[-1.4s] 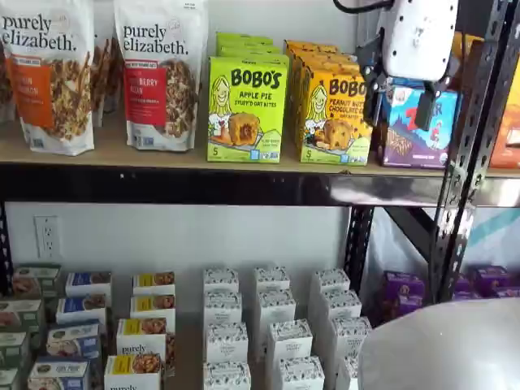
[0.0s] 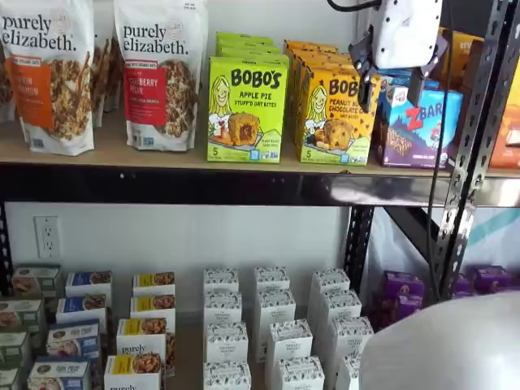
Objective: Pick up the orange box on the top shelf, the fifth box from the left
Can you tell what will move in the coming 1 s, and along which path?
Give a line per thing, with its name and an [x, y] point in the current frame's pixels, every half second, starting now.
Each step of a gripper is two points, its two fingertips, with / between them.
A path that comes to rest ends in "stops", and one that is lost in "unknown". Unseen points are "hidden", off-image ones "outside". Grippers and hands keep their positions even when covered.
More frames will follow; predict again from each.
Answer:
gripper: [364, 104]/[413, 104] [344, 89]/[393, 89] [332, 79]/[379, 82]

